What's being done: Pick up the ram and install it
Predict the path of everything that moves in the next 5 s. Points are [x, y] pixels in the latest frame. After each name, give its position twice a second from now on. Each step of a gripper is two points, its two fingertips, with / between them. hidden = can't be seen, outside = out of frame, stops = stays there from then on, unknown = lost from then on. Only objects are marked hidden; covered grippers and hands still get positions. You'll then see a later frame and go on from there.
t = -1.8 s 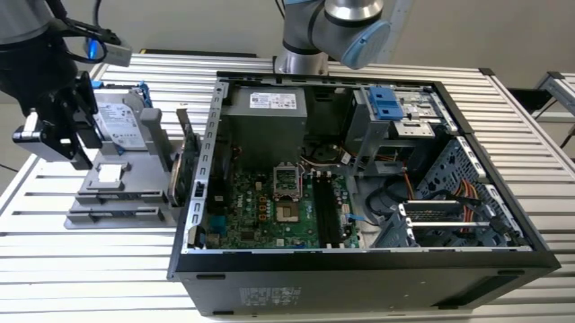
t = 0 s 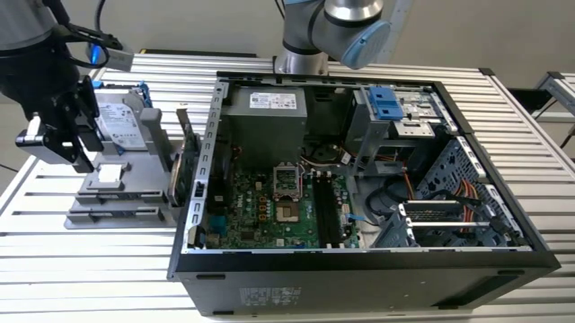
gripper: [96, 133]/[75, 177] [96, 134]/[76, 178] [97, 135]/[76, 178] [97, 136]/[77, 179] [98, 137]/[78, 181] [99, 139]/[79, 183] [100, 141]/[80, 184] stops

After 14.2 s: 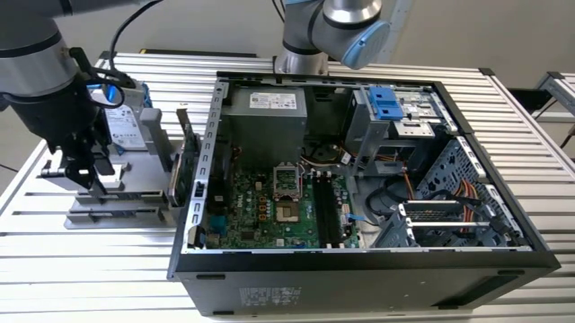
gripper: [108, 158]/[90, 201] [108, 161]/[90, 205] [108, 161]/[90, 205] [110, 162]/[92, 206] [111, 163]/[92, 207] [112, 164]/[91, 208] [112, 165]/[92, 209] [113, 167]/[93, 211] [114, 169]/[94, 212] stops

